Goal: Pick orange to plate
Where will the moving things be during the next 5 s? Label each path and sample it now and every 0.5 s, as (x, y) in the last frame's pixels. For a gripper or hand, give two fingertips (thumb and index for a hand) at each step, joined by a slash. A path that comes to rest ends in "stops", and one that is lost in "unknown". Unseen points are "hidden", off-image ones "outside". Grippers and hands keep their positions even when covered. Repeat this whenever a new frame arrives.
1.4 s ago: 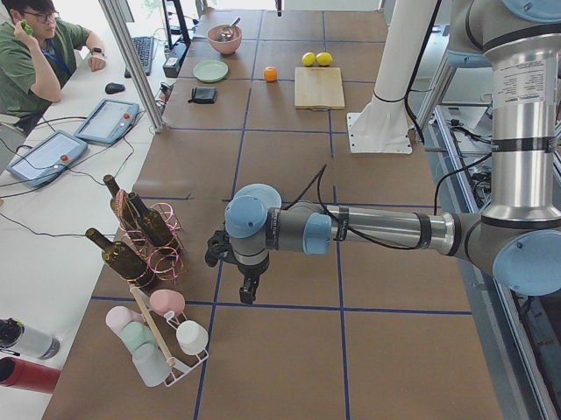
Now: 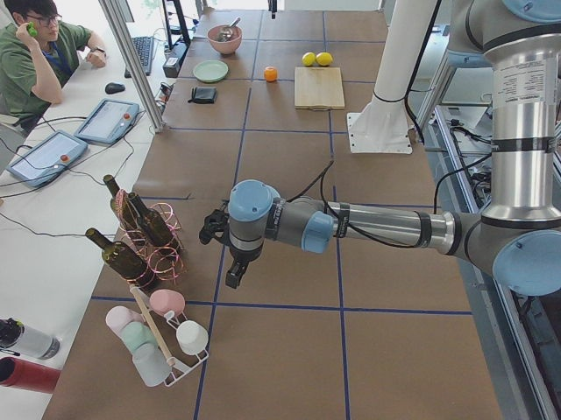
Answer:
light blue plate: (257, 203) (257, 203) (257, 203) (257, 203) (257, 203) (257, 203) (256, 202) (255, 200) (252, 189) (246, 158) (245, 137)
hand on the left: (32, 31)/(28, 22) (35, 32)/(31, 22) (38, 32)/(33, 22) (40, 32)/(36, 22) stops
robot's left gripper: (236, 283)/(251, 255) (224, 276)/(242, 250) (205, 261)/(225, 238) (228, 270)/(242, 244) (246, 255)/(250, 231) (254, 231)/(254, 217) (255, 228)/(254, 216) (255, 224)/(254, 222) (254, 213)/(254, 212) (243, 174)/(243, 173) (252, 144)/(252, 143)

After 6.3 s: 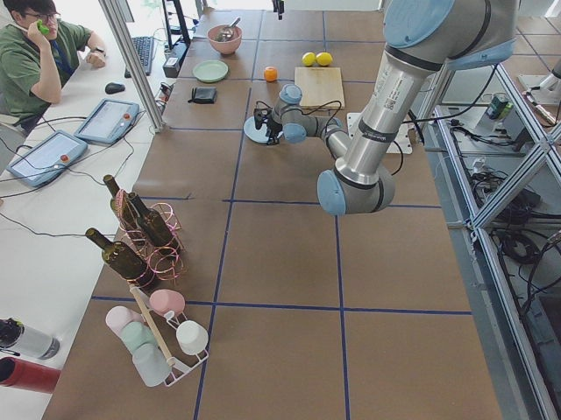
robot's left gripper: (268, 144)/(267, 138) (263, 148)/(263, 131) (245, 158)/(249, 141) (235, 192)/(237, 170) (231, 263)/(241, 236) (250, 297)/(261, 268) (254, 301)/(265, 271) stops
robot's right gripper: (280, 22)/(275, 15) (279, 21)/(274, 15) (276, 19)/(271, 12) (269, 19)/(262, 12) (264, 24)/(257, 17) (261, 39)/(256, 32) (264, 61)/(260, 51) (266, 72)/(262, 63) (270, 75)/(265, 66) (273, 80)/(268, 70) (273, 82)/(268, 72)

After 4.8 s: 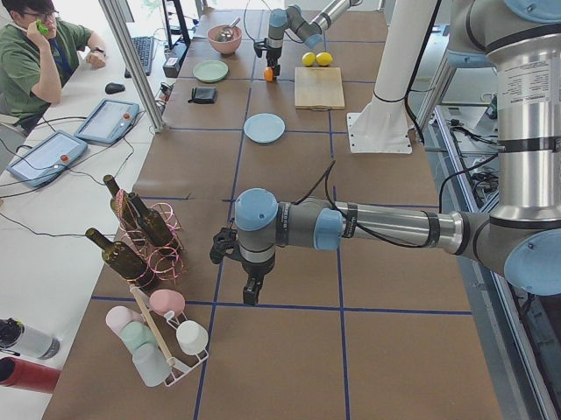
orange: (270, 74) (267, 83) (265, 91) (262, 100) (261, 118) (262, 122) stops
robot's right gripper: (273, 81)/(268, 71) (271, 82)/(267, 75) (264, 89)/(261, 81) (265, 107)/(263, 99) (264, 127)/(263, 116) (263, 130)/(262, 119) (265, 132)/(264, 120) (263, 130)/(262, 117) (247, 98)/(245, 86) (242, 53)/(237, 43) (250, 29)/(245, 19)

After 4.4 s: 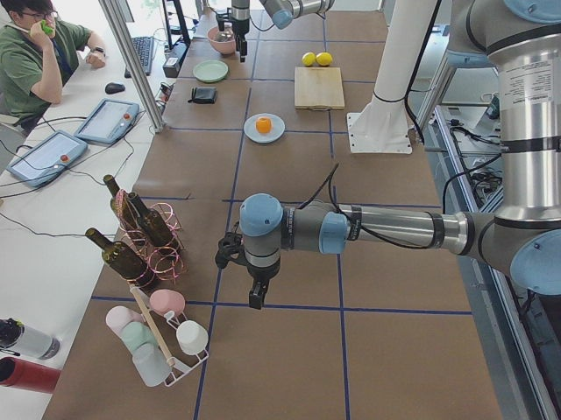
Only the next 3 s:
hand on the left: (46, 31)/(43, 21) (40, 32)/(35, 22) (35, 34)/(28, 24) (39, 33)/(34, 23) (43, 32)/(40, 23) stops
robot's right gripper: (242, 63)/(238, 53) (246, 33)/(241, 24) (264, 16)/(260, 7) (278, 10)/(275, 2) stops

